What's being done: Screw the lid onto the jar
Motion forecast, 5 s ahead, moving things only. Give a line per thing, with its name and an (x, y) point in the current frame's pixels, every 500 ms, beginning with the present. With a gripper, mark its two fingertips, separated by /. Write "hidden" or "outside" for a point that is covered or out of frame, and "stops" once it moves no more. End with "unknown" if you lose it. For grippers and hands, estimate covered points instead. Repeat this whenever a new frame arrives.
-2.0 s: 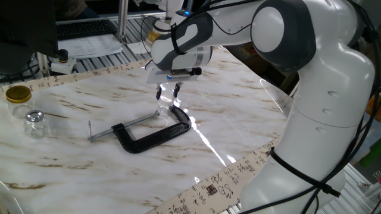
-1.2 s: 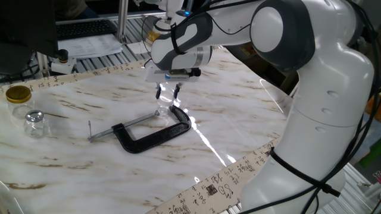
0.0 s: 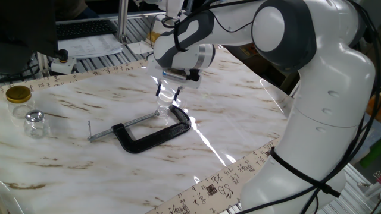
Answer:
robot gripper: (157, 96)/(174, 100) (157, 94)/(174, 101) (157, 93)/(173, 102) (158, 91)/(172, 103) (158, 91)/(172, 103) (158, 92)/(173, 103) (159, 91)/(172, 104) (161, 91)/(171, 104) (162, 91)/(171, 104) stops

